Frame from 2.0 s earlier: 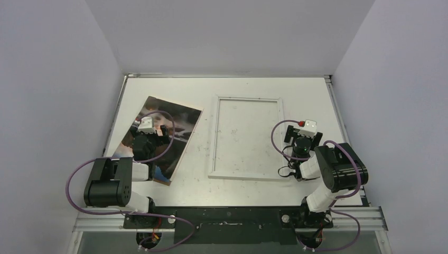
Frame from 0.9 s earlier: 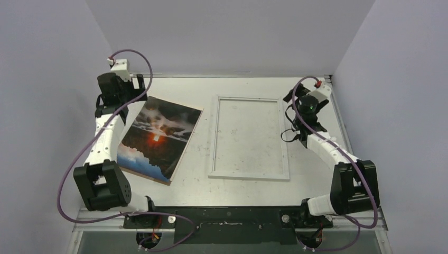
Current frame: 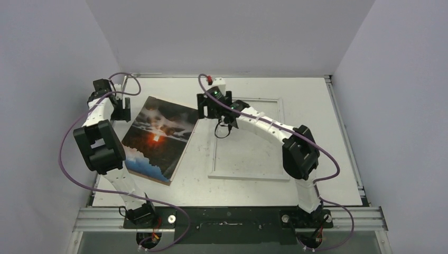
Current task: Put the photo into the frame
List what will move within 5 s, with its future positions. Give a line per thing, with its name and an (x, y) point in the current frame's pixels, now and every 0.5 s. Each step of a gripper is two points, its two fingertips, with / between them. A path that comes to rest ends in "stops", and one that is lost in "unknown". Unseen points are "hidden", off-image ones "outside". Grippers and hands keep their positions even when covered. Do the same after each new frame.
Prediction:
sunset photo: (159, 138) (159, 138) (160, 138) (164, 138) (170, 136) (178, 135) stops
white picture frame: (249, 138) (249, 138) (250, 137) (257, 135) stops
brown backing board: (159, 139) (159, 139) (160, 139) (163, 140) (170, 139) (178, 138) stops
white mat board: (159, 138) (159, 138) (160, 138) (164, 138) (170, 136) (178, 134) stops
robot's left gripper: (109, 121)/(127, 120) (102, 128)/(117, 130) (105, 135)/(120, 137) (112, 141)/(127, 141) (122, 144)/(137, 145) (131, 144)/(144, 145) (132, 145)/(144, 145) (132, 146)/(144, 146) (132, 146)/(144, 147) (133, 147)/(145, 147) (131, 152)/(143, 153)
robot's right gripper: (202, 111)/(221, 109) (187, 138)/(205, 132) (190, 148)/(208, 143) (198, 143)/(216, 140) (196, 145)/(214, 144) (195, 153)/(212, 151) (198, 163)/(215, 161) (196, 170)/(213, 167) (193, 171)/(211, 170) (194, 163)/(212, 163) (202, 175)/(221, 172)

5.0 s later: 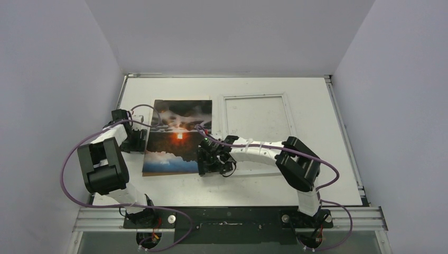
robot's right gripper: (202, 175)/(221, 172) (198, 173)/(217, 171) (192, 169)/(212, 171) (191, 168)/(210, 171) (186, 160)/(205, 165) (190, 165)/(207, 171) (187, 162)/(204, 168) (187, 161)/(201, 167) (191, 164)/(203, 169) (195, 165)/(199, 166) (197, 165)/(200, 166)

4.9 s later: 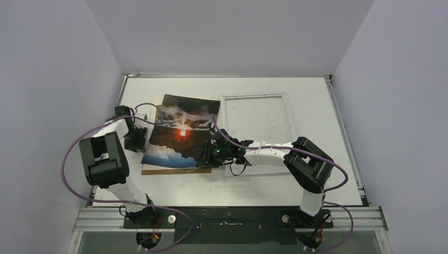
robot's left gripper: (137, 151)/(144, 151) (147, 146)/(156, 148) (148, 151)/(157, 152) (148, 152)/(157, 153) (137, 143)/(146, 144) (133, 156)/(141, 156) (136, 156)/(144, 156) stops
robot's right gripper: (197, 165)/(200, 166) (199, 163)/(202, 163) (203, 161)/(211, 162) (202, 164)/(209, 165) (196, 164)/(212, 164) (200, 171)/(218, 171) (194, 168)/(211, 170) (194, 164)/(213, 167) (202, 168)/(221, 168) (195, 168)/(213, 170) (195, 166)/(212, 170)

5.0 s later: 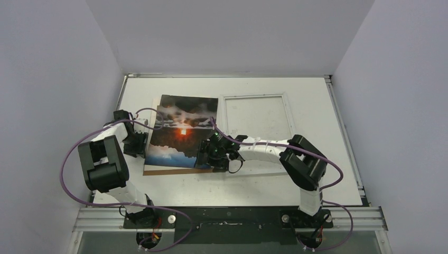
sunset photo: (183, 131) (183, 131) (184, 131) (184, 131) (182, 131) (179, 131) (178, 132) (176, 133) (171, 131) (174, 133) (176, 134)
robot's left gripper: (138, 156)/(145, 157) (138, 156)/(145, 157) (139, 156)/(146, 156) (137, 140)/(144, 140) (142, 134)/(149, 134) stops
robot's right gripper: (195, 166)/(212, 170) (191, 163)/(209, 168) (201, 157)/(220, 159) (202, 138)/(221, 141) (197, 125)/(215, 130) (194, 125)/(211, 130) (193, 124)/(210, 130) (191, 127)/(207, 133) (181, 121)/(192, 128) (182, 127)/(194, 133) (190, 133)/(195, 134)

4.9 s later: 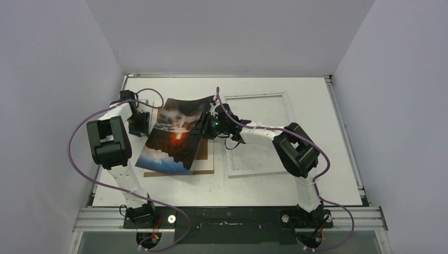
clear plastic sheet: (176, 134) (178, 133) (177, 132) (177, 131) (214, 122) (252, 113) (291, 101) (295, 103) (297, 106) (294, 106) (291, 108)
robot's left gripper: (142, 136)/(148, 136) (144, 138)/(150, 138) (141, 136)/(149, 135) (143, 141)/(150, 141) (143, 142)/(150, 141) (151, 140)/(160, 140) (203, 121)/(212, 124) (221, 137)/(230, 140) stops
robot's right gripper: (190, 133)/(195, 135) (190, 131)/(195, 133) (193, 129)/(197, 130) (196, 128)/(197, 129) (209, 125)/(210, 125) (255, 88)/(256, 89) (307, 77)/(308, 78) (313, 83)/(314, 84) (311, 86)/(312, 87) (309, 86)/(310, 87) (307, 88)/(308, 89)

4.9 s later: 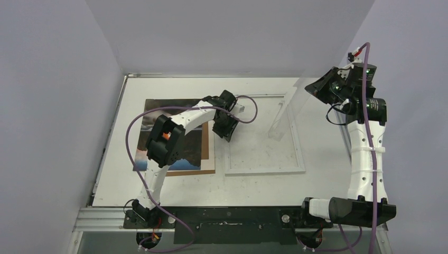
white picture frame: (260, 133) (255, 133) (252, 134) (246, 138) stops
clear plastic sheet: (292, 107) (287, 109) (274, 111) (263, 112) (256, 117) (249, 122) (243, 126) (246, 127) (248, 129) (244, 125) (243, 125)
robot's left gripper: (223, 137)/(228, 140) (218, 131)/(222, 135) (215, 130)/(219, 133) (206, 127)/(211, 129) (195, 118)/(200, 119) (186, 124)/(191, 125) (188, 128)/(193, 128) (196, 134)/(201, 134) (201, 136)/(205, 137) stops
robot's right gripper: (307, 87)/(308, 88) (304, 89)/(305, 90) (292, 92)/(293, 92) (281, 92)/(282, 93) (248, 91)/(249, 92) (249, 109)/(250, 110) (261, 122)/(262, 123) (266, 125)/(267, 126) (268, 125)/(269, 126) (264, 120)/(265, 121) (263, 122)/(264, 122)

